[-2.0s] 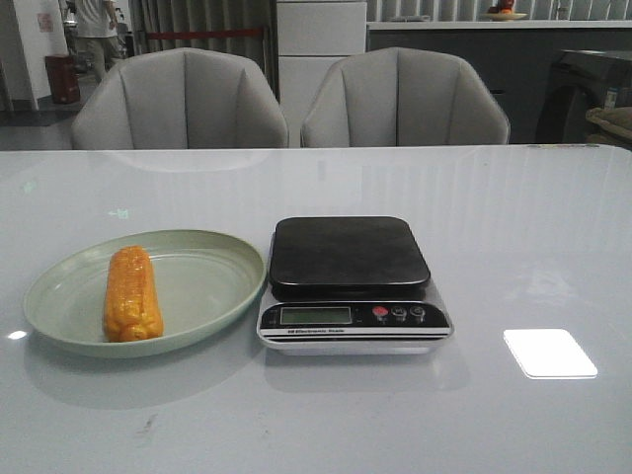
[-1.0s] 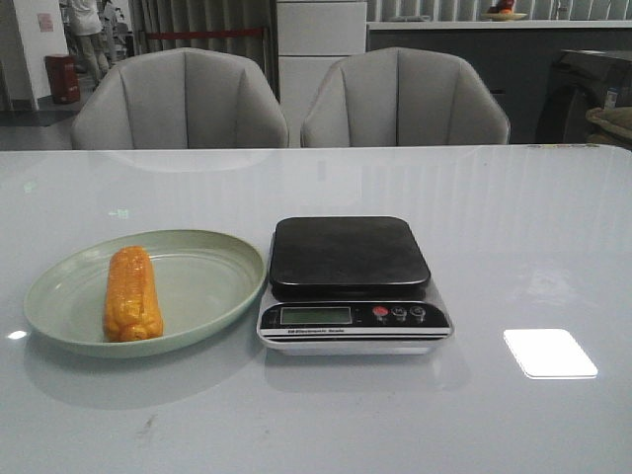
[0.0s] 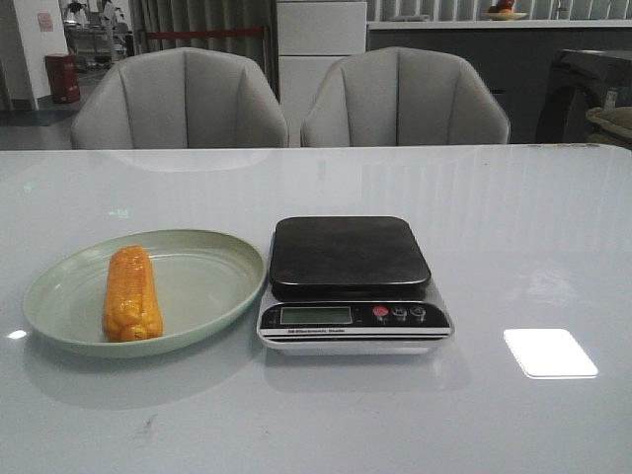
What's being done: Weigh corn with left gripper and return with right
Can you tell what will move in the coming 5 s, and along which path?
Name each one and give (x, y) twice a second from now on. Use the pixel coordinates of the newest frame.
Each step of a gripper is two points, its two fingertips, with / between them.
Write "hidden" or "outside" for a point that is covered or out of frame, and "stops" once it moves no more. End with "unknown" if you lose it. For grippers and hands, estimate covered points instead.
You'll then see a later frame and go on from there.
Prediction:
orange corn cob: (132, 295) (132, 295) (132, 295) (132, 295) (132, 295) (129, 298) (159, 278) (274, 208) (338, 233) (343, 243) (343, 243)
robot's left gripper: outside outside outside outside/(9, 173) (56, 252)/(129, 245) (105, 307)/(167, 301) (158, 284)/(194, 277) (297, 206)/(330, 199) (338, 246)/(389, 233) (333, 220)/(392, 203) (274, 135)/(340, 121)

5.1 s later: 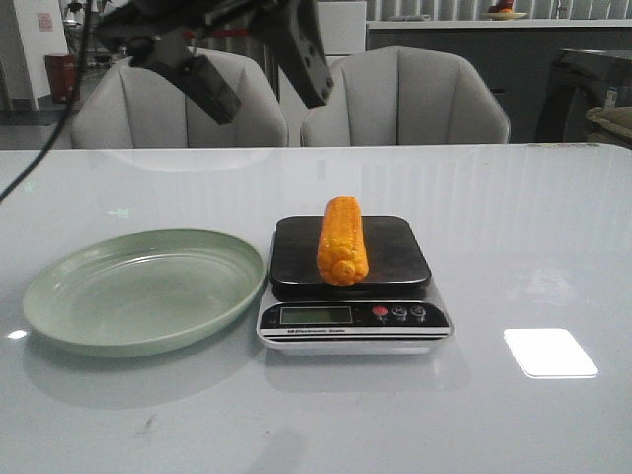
robot's left gripper: (255, 116)/(322, 102) (75, 26)/(126, 8) outside stops
robot's right gripper: outside outside outside outside outside outside outside outside (398, 122)/(485, 127) (297, 165)/(375, 173) (304, 260)/(378, 267)

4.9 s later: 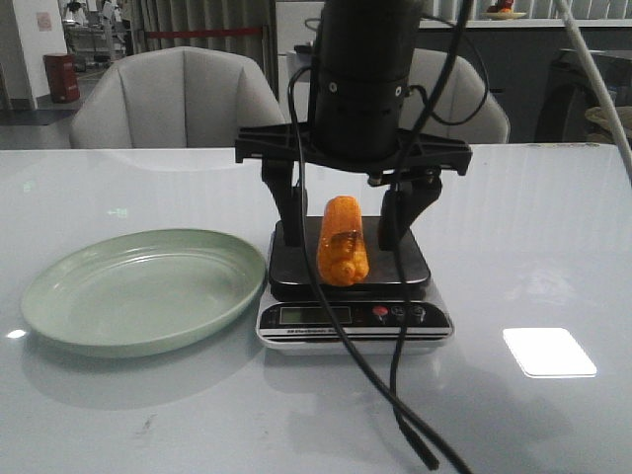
orange corn cob: (343, 243) (332, 242) (174, 239) (156, 279) (149, 293) stops
robot's right gripper: (303, 250)/(377, 257) (303, 271)/(358, 277) (140, 260)/(201, 273) (104, 294)/(177, 312) (148, 248)/(229, 263) (287, 175)/(361, 188) (467, 141)/(542, 154) (625, 41)/outside outside stops

